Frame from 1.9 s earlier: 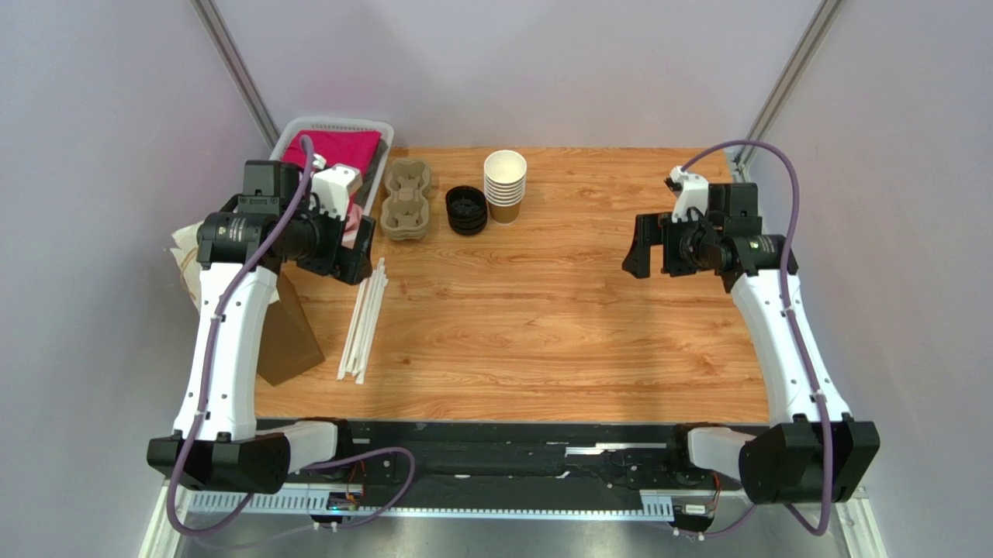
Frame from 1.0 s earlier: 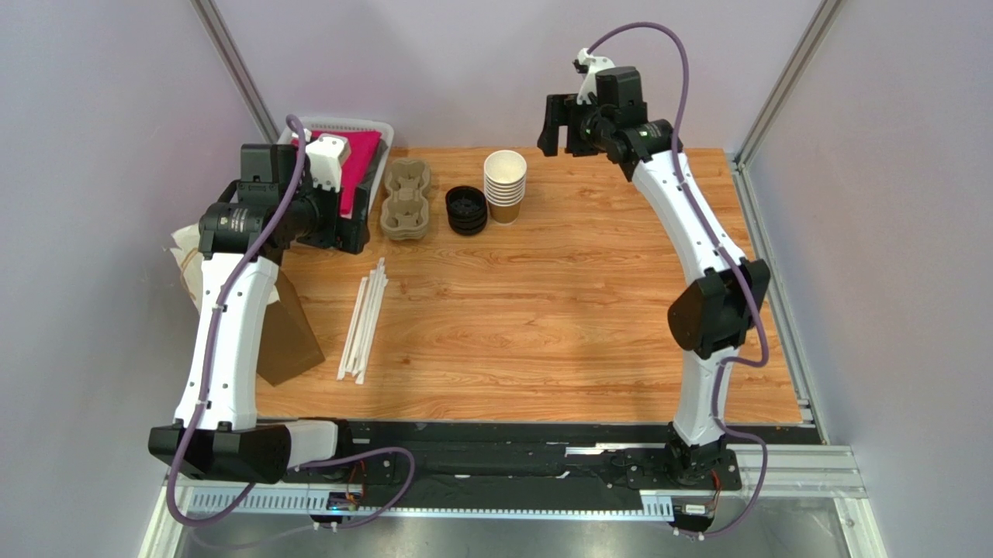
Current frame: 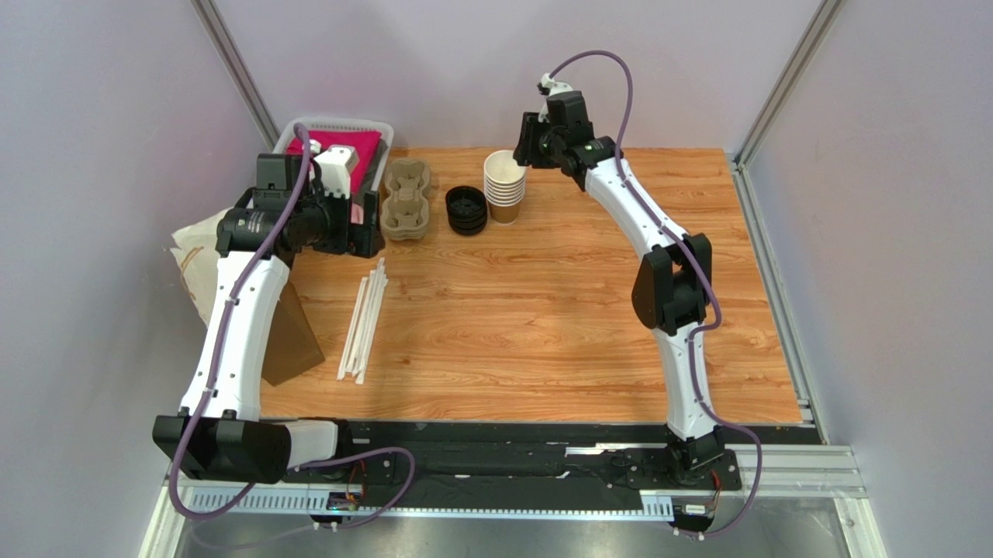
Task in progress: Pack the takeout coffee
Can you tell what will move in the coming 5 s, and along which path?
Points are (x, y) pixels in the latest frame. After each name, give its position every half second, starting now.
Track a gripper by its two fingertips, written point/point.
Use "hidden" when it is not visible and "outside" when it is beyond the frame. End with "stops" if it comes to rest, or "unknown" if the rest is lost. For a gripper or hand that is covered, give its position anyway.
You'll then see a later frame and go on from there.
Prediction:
brown paper cup: (504, 174) (504, 174) (504, 174) (501, 172) (501, 172) (503, 171) (506, 165) (516, 145) (538, 148) (535, 264) (527, 313)
robot's left gripper: (340, 236)/(383, 243) (341, 235)/(384, 242) (343, 233)/(386, 240) (347, 230)/(389, 237) (348, 230)/(390, 236) (348, 229)/(390, 235) (353, 229)/(394, 235) (377, 227)/(417, 236) (363, 173)/(407, 187) (369, 188)/(409, 208) (384, 212)/(421, 228)
robot's right gripper: (519, 155)/(533, 155) (524, 156)/(532, 156) (522, 160)/(529, 160) (522, 161)/(529, 162) (522, 158)/(528, 158) (524, 158)/(524, 158) (528, 151)/(528, 151) (537, 138)/(537, 138) (571, 101)/(571, 101) (559, 261)/(559, 261) (541, 291)/(541, 291)

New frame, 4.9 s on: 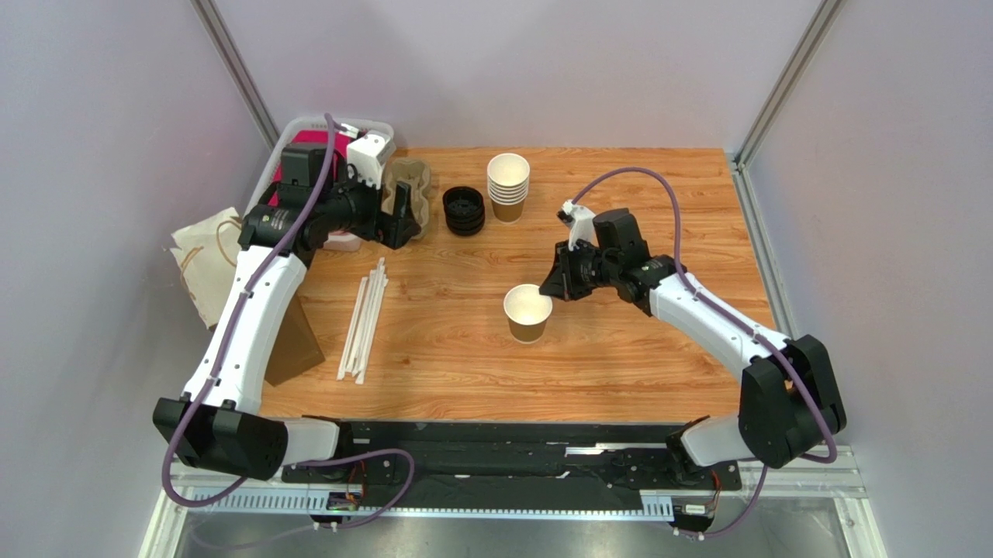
black cup lid: (462, 203) (462, 203) (462, 203) (462, 203) (462, 203) (463, 203) (465, 203) (466, 200) (461, 193) (471, 214) (491, 285)
robot's left gripper: (382, 211)/(420, 228) (389, 216)/(425, 233) (395, 220)/(430, 232) (414, 174)/(441, 180) (433, 197)/(455, 198) (434, 193)/(456, 194) (442, 199)/(458, 199) (448, 195)/(451, 195) (445, 196)/(445, 196) (447, 172)/(447, 172) (488, 279)/(488, 279)
robot's right gripper: (541, 290)/(541, 290) (535, 296)/(535, 296) (523, 302)/(543, 293) (553, 224)/(591, 211) (566, 235)/(606, 226) (565, 236)/(605, 227) (563, 238)/(603, 230) (563, 238)/(603, 230) (563, 237)/(603, 230) (578, 220)/(614, 196) (565, 309)/(568, 243)

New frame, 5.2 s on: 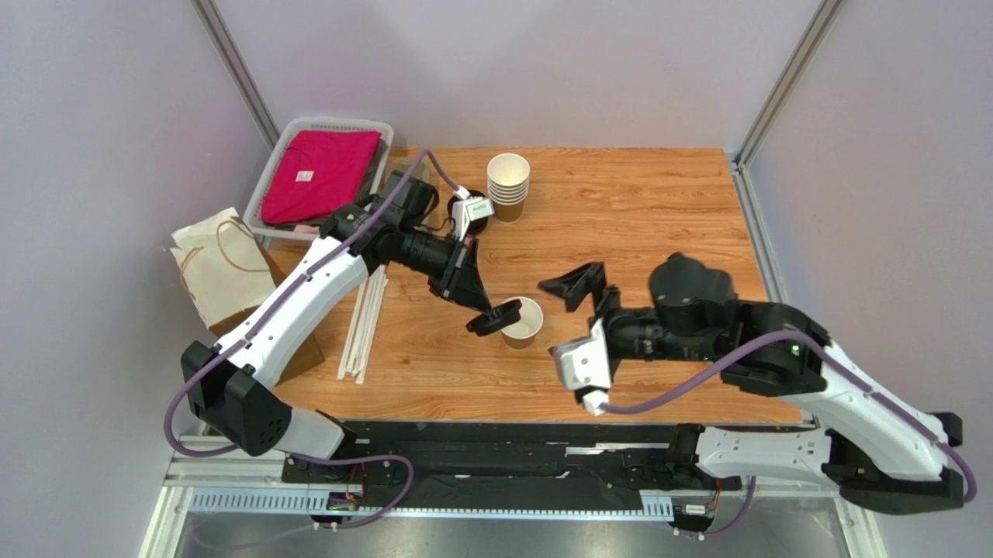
black cup lid: (495, 318) (489, 339) (470, 346) hidden hidden (573, 122) (558, 129) (548, 135) (546, 141) (544, 152) (529, 195)
robot's left gripper: (492, 310)/(492, 310) (486, 338)/(486, 338) (487, 341)/(487, 341) (474, 317)/(494, 324) (422, 189)/(447, 182) (490, 157)/(506, 144) (523, 158)/(532, 148) (528, 159)/(532, 154) (530, 161)/(534, 156) (532, 162)/(532, 162) (509, 200)/(509, 200)
robot's right gripper: (550, 347)/(538, 285) (515, 362)/(489, 317) (496, 354)/(478, 329) (498, 330)/(498, 329) (572, 156)/(573, 155) (581, 113)/(582, 113) (559, 128)/(560, 128) (549, 135)/(550, 135) (548, 141)/(549, 141) (546, 147)/(547, 147) (541, 163)/(580, 161)

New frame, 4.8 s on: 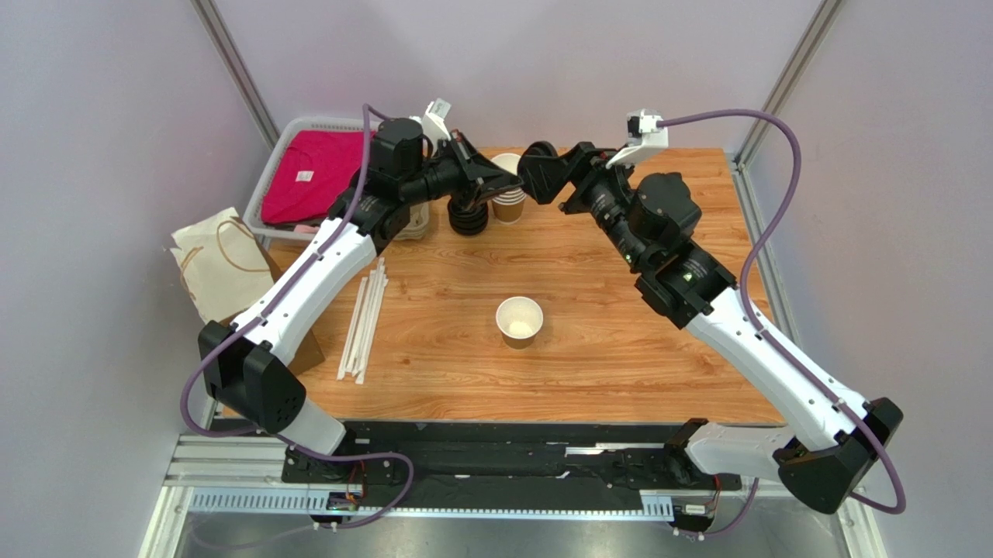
black cup lid: (540, 171) (505, 252) (506, 309) (512, 309) (517, 310) (517, 316) stops
robot's left gripper: (520, 180)/(520, 180) (485, 246)/(485, 246) (495, 294)/(495, 294) (506, 294)/(506, 294) (510, 294)/(510, 294) (511, 297)/(511, 297) (509, 303)/(509, 303) (506, 300)/(514, 307) (498, 275)/(520, 301) (424, 206)/(459, 216) (468, 211)/(493, 230)
robot's right gripper: (528, 157)/(560, 158) (551, 252)/(591, 215) (559, 360)/(576, 313) (567, 368)/(581, 323) (569, 361)/(587, 319) (570, 357)/(588, 316) (568, 355)/(587, 314) (567, 354)/(586, 312) (560, 348)/(577, 306) (523, 330)/(537, 300) (497, 330)/(508, 328)

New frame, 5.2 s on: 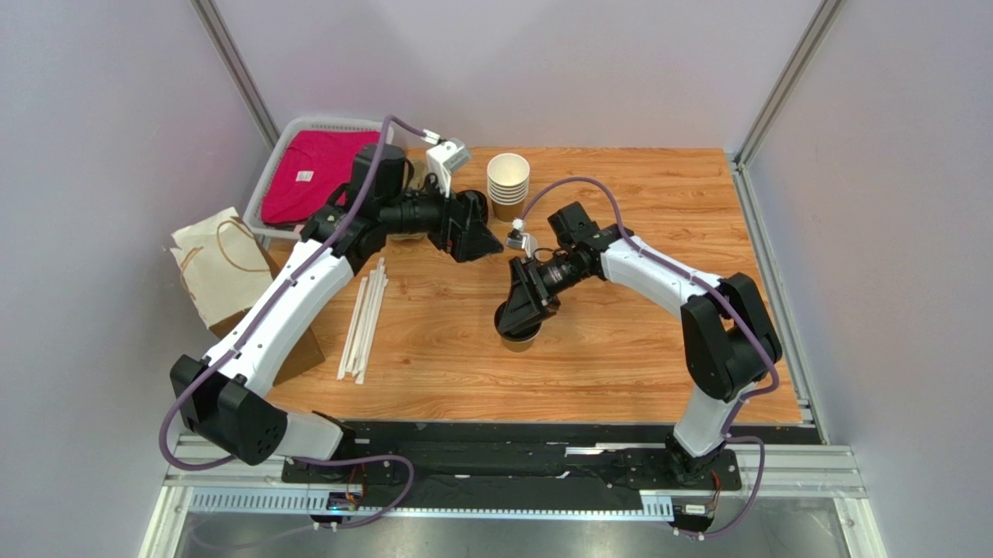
robot's left gripper: (478, 224)/(502, 245) (477, 245)/(503, 260) (495, 294)/(506, 296) (517, 308)/(517, 308) (511, 318)/(511, 318) (512, 319)/(512, 319) (511, 320)/(511, 320) (513, 319)/(513, 319) (512, 325)/(512, 325) stops
robot's right gripper: (500, 328)/(510, 330) (509, 329)/(514, 337) (511, 328)/(517, 336) (515, 328)/(517, 330) (519, 328)/(520, 329) (520, 324)/(522, 326) (520, 321)/(522, 323) (518, 317)/(520, 319) (511, 295)/(513, 298) (508, 303)/(510, 305) (514, 312)/(516, 315)

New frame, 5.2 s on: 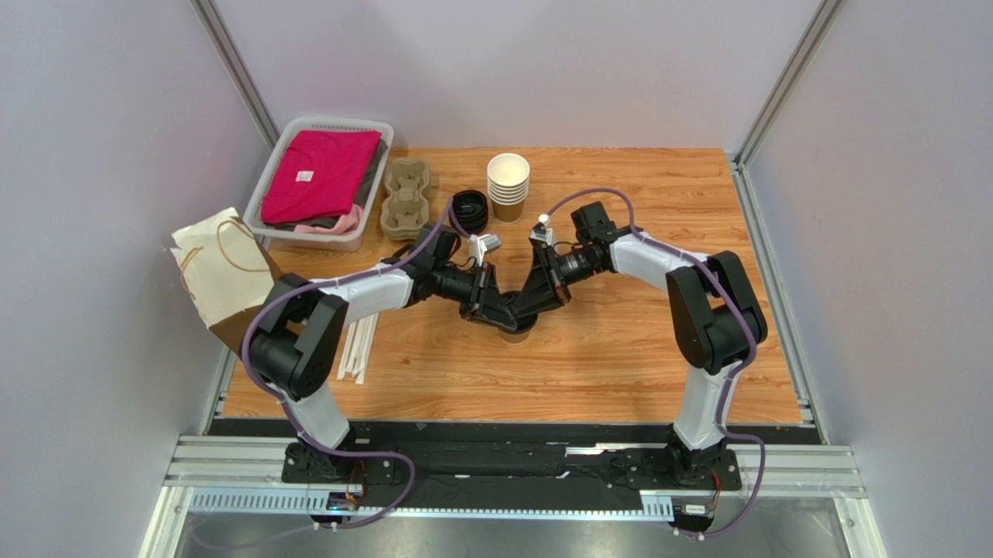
brown paper cup: (515, 318) (515, 316) (517, 316) (528, 313) (535, 309) (524, 300) stops
black cup lid: (515, 312) (515, 310) (517, 309) (530, 307) (535, 302) (524, 293) stops
robot's left gripper: (514, 326)/(515, 325) (492, 312)/(497, 310) (478, 326)/(485, 321) (504, 306)/(508, 304) (496, 291)/(508, 283) (475, 287)/(487, 279) (504, 284)/(506, 283) (521, 288)/(521, 288) (517, 291)/(517, 291) (518, 283)/(519, 282) (493, 279)/(504, 276)
robot's right gripper: (513, 307)/(517, 312) (525, 308)/(530, 309) (541, 344)/(547, 340) (550, 352)/(556, 343) (542, 347)/(547, 338) (510, 339)/(515, 331) (512, 269)/(516, 267) (515, 281)/(519, 283) (521, 285)/(522, 287) (517, 273)/(521, 279) (531, 272)/(544, 275)

